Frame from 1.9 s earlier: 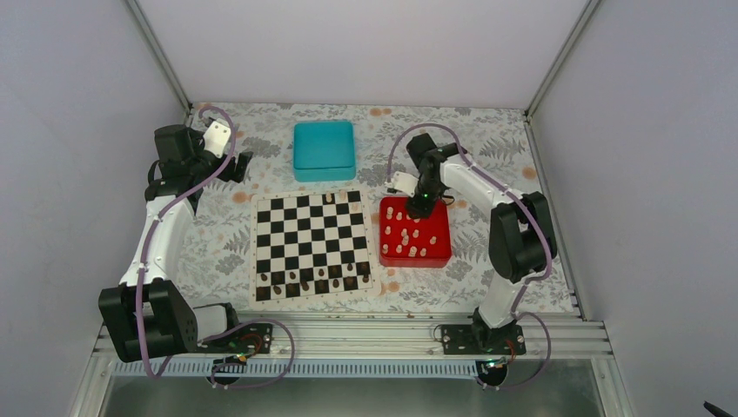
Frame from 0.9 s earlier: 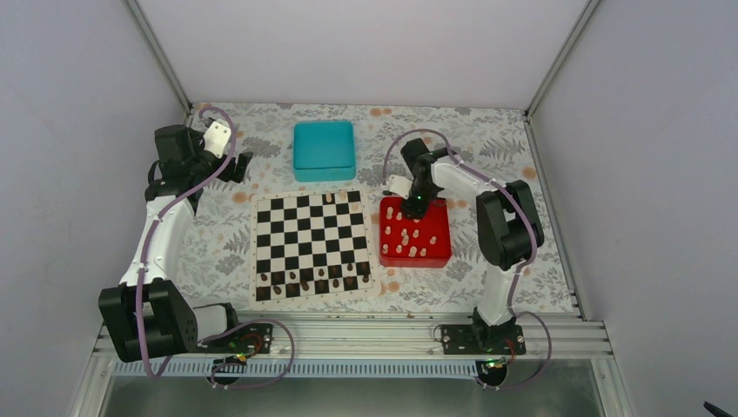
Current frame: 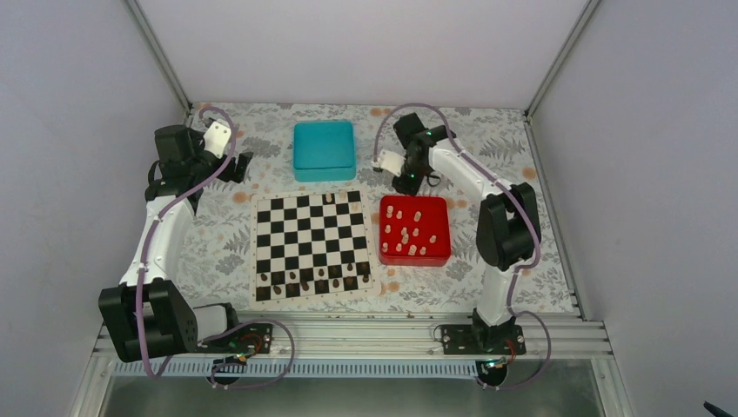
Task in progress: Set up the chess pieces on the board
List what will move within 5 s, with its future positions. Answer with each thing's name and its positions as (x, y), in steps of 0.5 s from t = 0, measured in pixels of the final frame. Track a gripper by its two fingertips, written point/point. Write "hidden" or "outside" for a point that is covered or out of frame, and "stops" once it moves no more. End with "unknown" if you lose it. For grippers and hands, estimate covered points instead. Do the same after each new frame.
robot's right gripper: (399, 191)/(400, 188) (362, 178)/(363, 175) (354, 189)/(355, 185) (353, 191)/(354, 188) (354, 195)/(355, 192) (353, 198)/(356, 187) (391, 185)/(396, 172) (395, 230)/(399, 219) (387, 232)/(391, 223) (386, 232)/(389, 224) (390, 226)/(391, 224)

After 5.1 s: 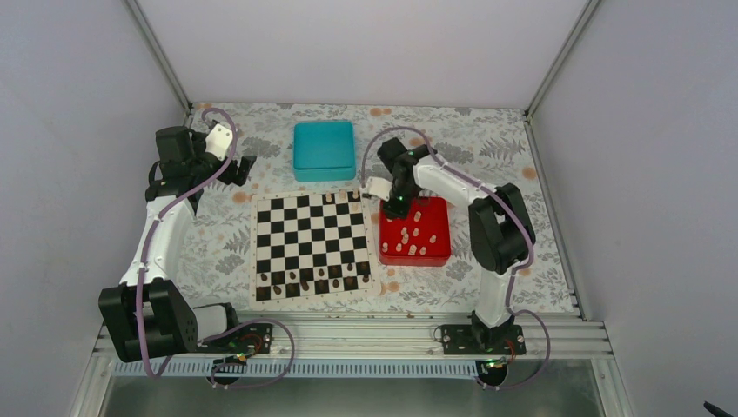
white chess pawn: (390, 219) hidden hidden hidden hidden hidden hidden (343, 206) (343, 206) (343, 206) hidden
robot's right gripper: (389, 218)/(390, 215) (349, 189)/(349, 186) (342, 205)/(342, 201) (342, 209)/(342, 205) (342, 209)/(344, 200) (346, 188)/(349, 173) (404, 216)/(409, 203) (399, 220)/(403, 208) (400, 211)/(401, 208) (352, 178)/(353, 175) (332, 205)/(332, 203)

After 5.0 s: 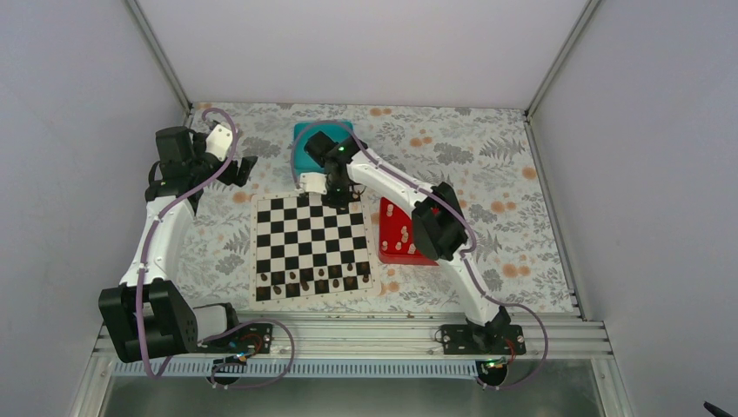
robot's left gripper: (223, 140)/(256, 158) (224, 140)/(256, 159) (225, 140)/(257, 159) (225, 140)/(257, 159) (225, 140)/(257, 159) (269, 103)/(294, 133) (405, 164)/(406, 199) (418, 213)/(412, 236) (412, 241)/(409, 252) stops
robot's right gripper: (331, 205)/(331, 202) (325, 208)/(326, 206) (327, 211)/(327, 208) (328, 211)/(329, 208) (329, 209)/(330, 196) (449, 175)/(476, 153) (455, 191)/(483, 174) (454, 195)/(482, 179) (452, 196)/(480, 180) stops

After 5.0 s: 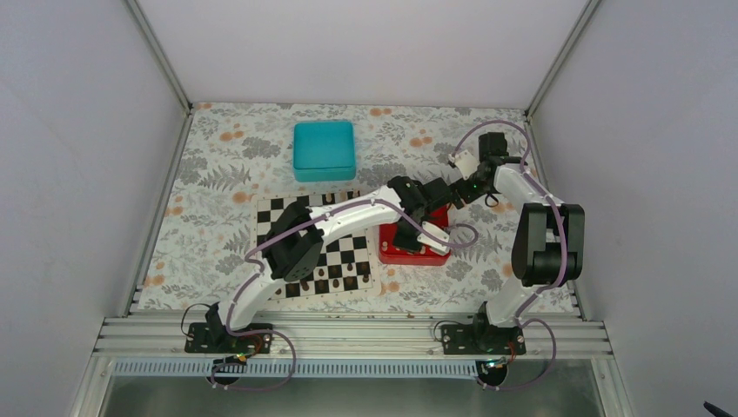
white chess piece: (413, 250) (413, 250) (411, 250) hidden hidden hidden (301, 199) stops
robot's left gripper: (416, 244)/(413, 253) (414, 247)/(413, 252) (413, 245)/(412, 248) (364, 179)/(364, 183) (307, 183)/(307, 186) (305, 182)/(306, 185) (299, 193)/(300, 196) (301, 193)/(302, 196) (299, 192)/(302, 200) (303, 174)/(308, 188) (366, 164)/(367, 183)

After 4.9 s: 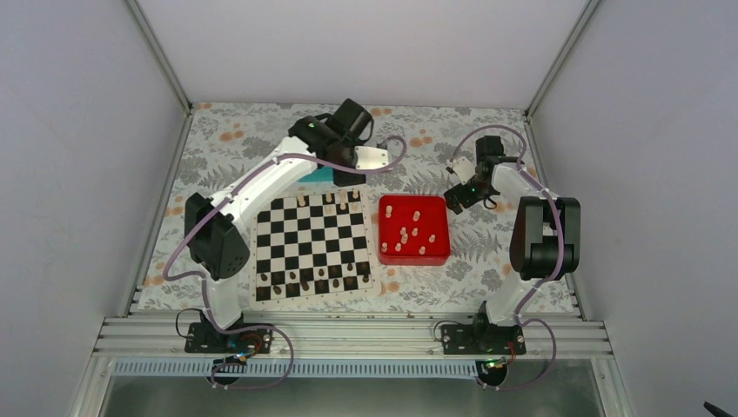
robot's left gripper: (359, 162)/(361, 181) (400, 193)/(398, 210) (399, 201)/(398, 215) (392, 204)/(391, 216) (391, 208)/(390, 217) (391, 210)/(390, 213) (393, 205)/(392, 208) (367, 181)/(367, 185) (313, 181)/(314, 185) (317, 186)/(318, 189) (318, 191)/(319, 194)

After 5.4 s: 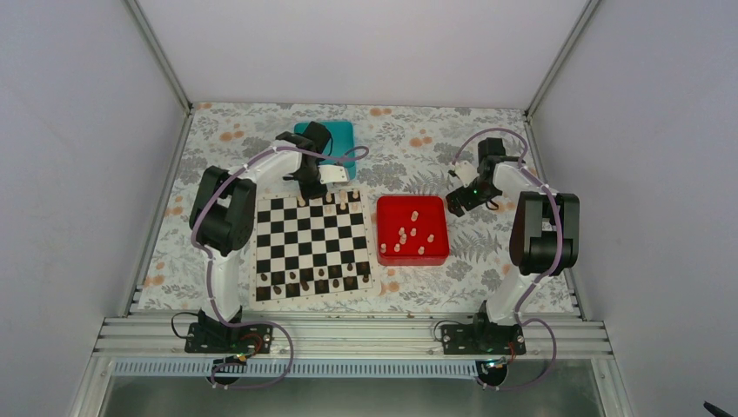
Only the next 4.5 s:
robot's left gripper: (319, 192)/(319, 196) (318, 193)/(319, 197) (316, 189)/(318, 200) (351, 161)/(353, 175) (408, 183)/(407, 197) (418, 201)/(416, 215) (417, 206)/(415, 219) (415, 212)/(413, 225) (416, 216)/(415, 219) (412, 216)/(412, 218)

